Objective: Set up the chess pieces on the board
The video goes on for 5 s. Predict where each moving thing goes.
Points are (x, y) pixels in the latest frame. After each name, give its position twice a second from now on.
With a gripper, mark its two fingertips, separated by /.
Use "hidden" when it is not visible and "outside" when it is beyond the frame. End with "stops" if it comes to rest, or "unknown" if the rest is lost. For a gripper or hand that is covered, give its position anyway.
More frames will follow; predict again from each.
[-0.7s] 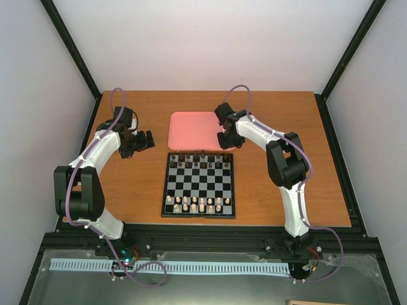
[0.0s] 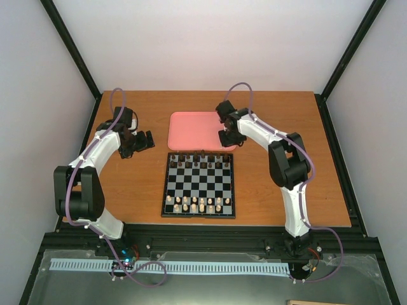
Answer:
robot's right gripper: (229, 143)/(231, 143) (196, 138)/(198, 137) (163, 197)/(165, 195) (163, 210)/(164, 208) (166, 209)/(168, 207) (169, 207)/(170, 206) (169, 208)/(171, 205) (167, 208)/(170, 203) (166, 185)/(171, 177) (214, 134)/(223, 131) (217, 143)/(225, 140)

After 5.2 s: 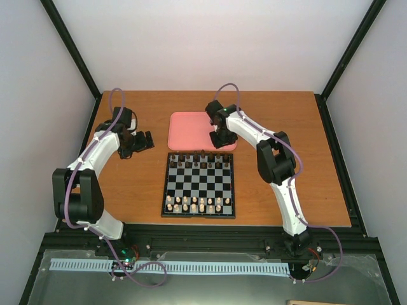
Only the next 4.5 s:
robot's right gripper: (219, 147)/(226, 144) (220, 147)/(222, 146) (222, 135)/(224, 134) (223, 182)/(225, 181) (233, 203)/(235, 202) (227, 206)/(229, 205) (227, 208)/(229, 207) (225, 209)/(230, 206) (221, 201)/(230, 196) (222, 151)/(247, 147)

